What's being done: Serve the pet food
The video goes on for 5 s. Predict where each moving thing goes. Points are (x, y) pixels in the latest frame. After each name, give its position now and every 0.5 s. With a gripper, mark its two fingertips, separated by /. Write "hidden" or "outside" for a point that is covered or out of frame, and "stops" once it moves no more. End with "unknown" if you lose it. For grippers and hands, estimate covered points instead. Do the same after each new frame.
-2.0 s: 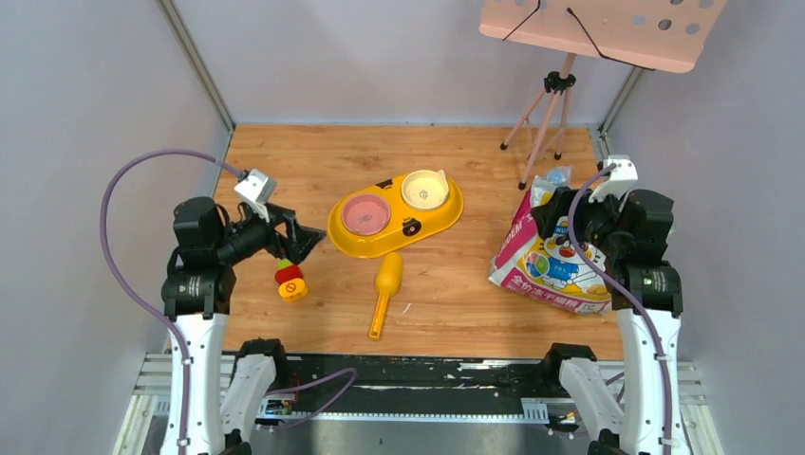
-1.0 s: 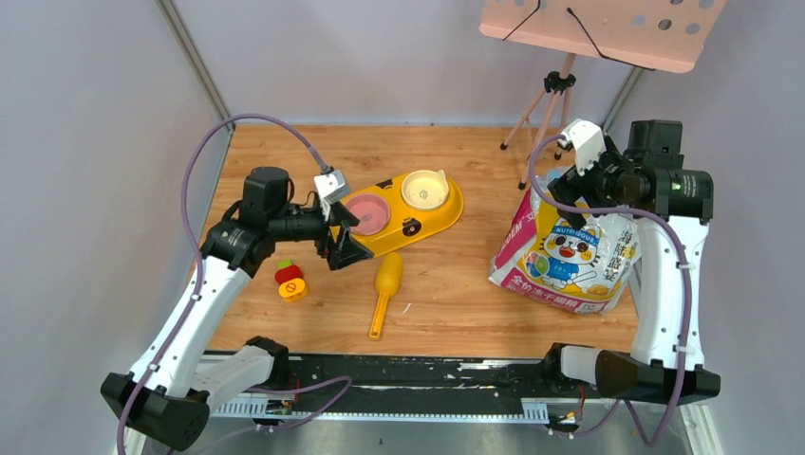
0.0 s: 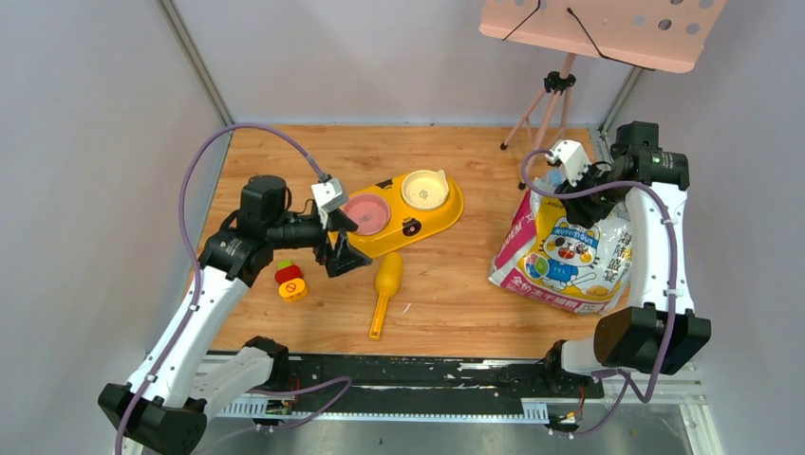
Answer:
printed pet food bag: (560, 251) (553, 249) (534, 242) (516, 235) (502, 222) stops
robot's left gripper: (359, 230)/(372, 259) (360, 230)/(373, 259) (358, 231)/(371, 260) (361, 209)/(377, 234) (402, 140)/(424, 153) (479, 171)/(495, 175) (512, 151)/(537, 160) (514, 170)/(535, 180) (528, 178)/(540, 186) (537, 190)/(546, 197) (535, 194)/(543, 200)
robot's right gripper: (570, 221)/(580, 208) (555, 223)/(556, 222) (552, 209)/(553, 209) (536, 196)/(537, 197) (515, 169)/(526, 177) (543, 164)/(554, 166) (551, 170)/(560, 173) (536, 179)/(545, 183) (540, 181)/(549, 185) (541, 188)/(551, 192) (539, 181)/(550, 185)

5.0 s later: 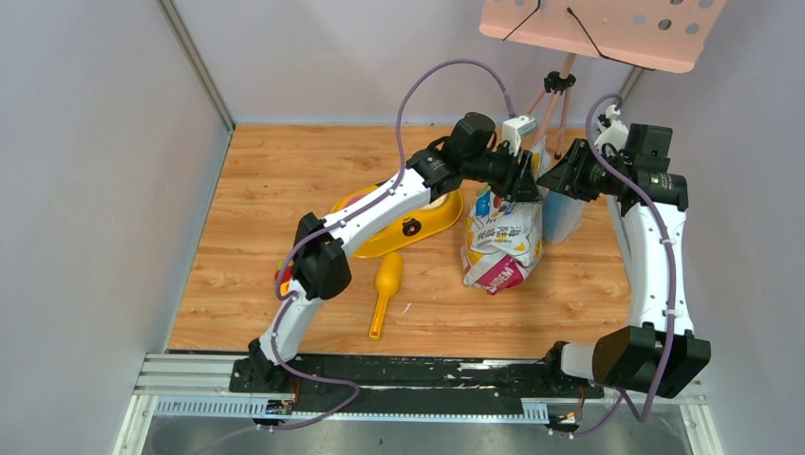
robot's left gripper: (535, 194)/(543, 200) (526, 190)/(537, 197) (519, 181)/(533, 188) (526, 182)/(538, 188) (534, 182)/(539, 185) (539, 188)/(539, 188) (538, 189)/(538, 189) (536, 190)/(536, 190) stops

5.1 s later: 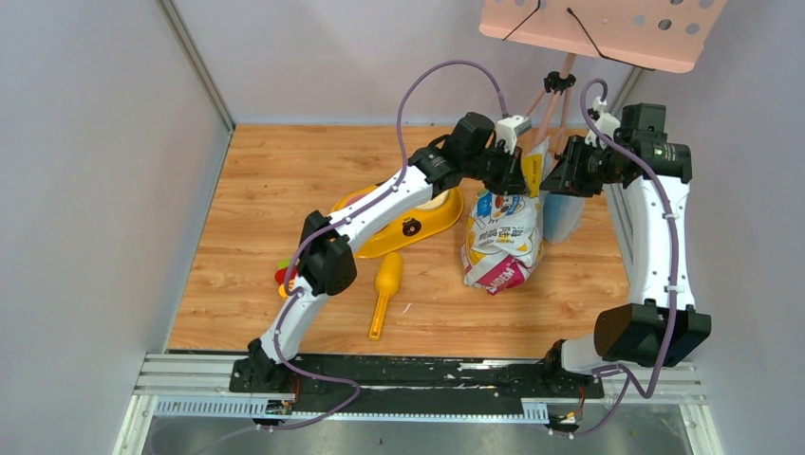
robot's left gripper: (531, 194)/(531, 194) (530, 194)/(530, 194) (530, 194)/(530, 194) (530, 194)/(530, 194) (530, 194)/(530, 194) (533, 186)/(544, 192) (546, 175)/(554, 179) (545, 182)/(550, 184) stops

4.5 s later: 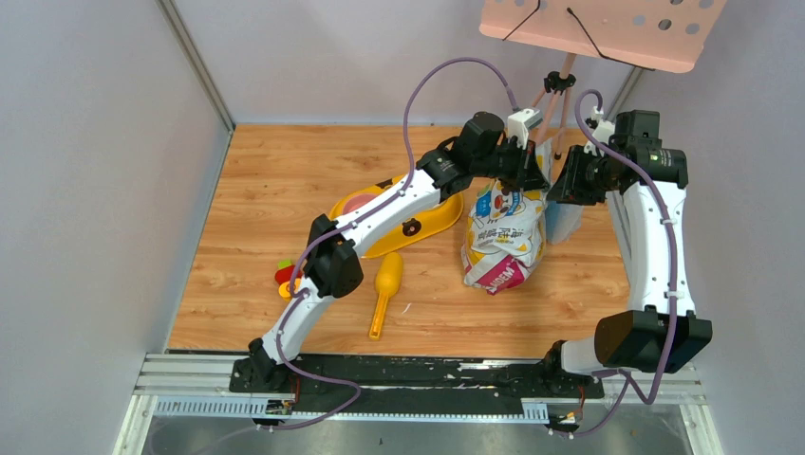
robot's left gripper: (550, 187)/(550, 187) (547, 187)/(547, 187) (541, 185)/(541, 185) (533, 181)/(533, 181) (528, 181)/(528, 181) (521, 163)/(521, 163) (516, 166)/(534, 173) (532, 183)/(539, 185) (533, 179)/(537, 180) (537, 179)/(537, 179) (504, 158)/(512, 162)
robot's right gripper: (550, 197)/(557, 199) (548, 191)/(555, 193) (541, 185)/(547, 187) (530, 173)/(536, 175) (523, 168)/(529, 169) (536, 170)/(538, 170) (539, 169)/(541, 169) (537, 170)/(538, 171) (540, 172)/(541, 172) (543, 173)/(544, 173) (553, 177)/(555, 177)

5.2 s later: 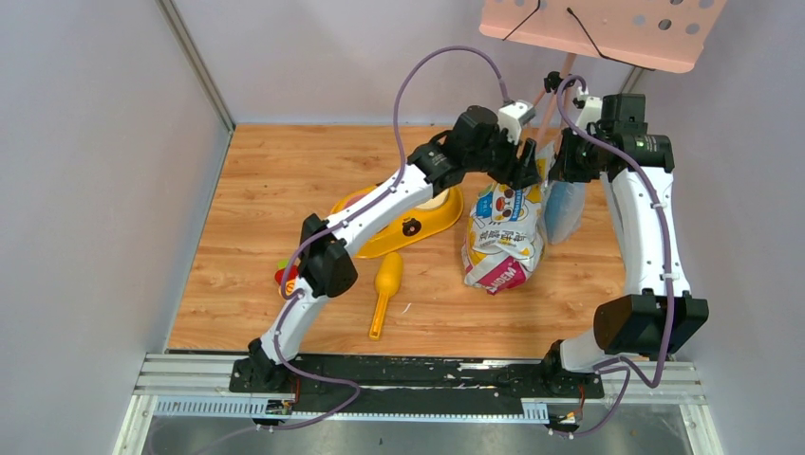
robot's left gripper: (524, 170)/(542, 181) (536, 181)/(543, 186) (518, 183)/(530, 190) (500, 168)/(519, 176) (508, 160)/(526, 167) (512, 158)/(530, 165) (528, 169)/(544, 177) (527, 172)/(540, 178) (533, 179)/(535, 179) (532, 180)/(532, 180) (497, 155)/(499, 157)
robot's right gripper: (550, 176)/(551, 176) (545, 179)/(549, 179) (537, 179)/(544, 180) (527, 187)/(546, 192) (519, 205)/(547, 212) (535, 180)/(565, 185) (555, 175)/(585, 182) (548, 175)/(572, 183) (539, 173)/(556, 180) (546, 181)/(547, 181) (560, 175)/(562, 175)

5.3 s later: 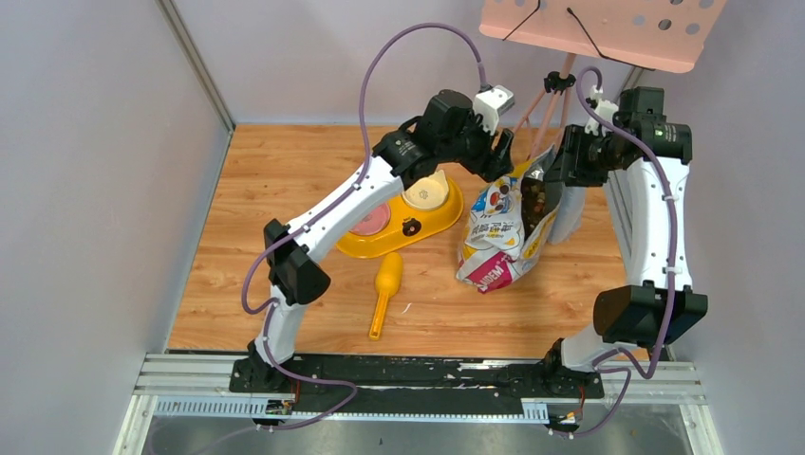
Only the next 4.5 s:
printed pet food bag: (508, 225) (508, 225) (514, 219) (522, 212) stops
yellow plastic scoop: (386, 290) (386, 290) (386, 290) (386, 290) (386, 290) (386, 290) (386, 290) (388, 290) (390, 287) (392, 275)
robot's left gripper: (495, 155)/(514, 170) (514, 188)/(534, 203) (515, 200)/(515, 200) (497, 173)/(497, 173) (482, 145)/(501, 171) (372, 214)/(388, 245) (365, 279)/(385, 293) (375, 292)/(391, 300) (379, 306)/(384, 309) (381, 276)/(383, 282)
robot's right gripper: (546, 179)/(562, 182) (540, 203)/(559, 209) (552, 215)/(553, 216) (574, 192)/(575, 193) (564, 185)/(594, 190) (562, 190)/(601, 192) (565, 179)/(603, 182) (567, 173)/(606, 176) (570, 180)/(609, 181) (538, 203)/(570, 190)

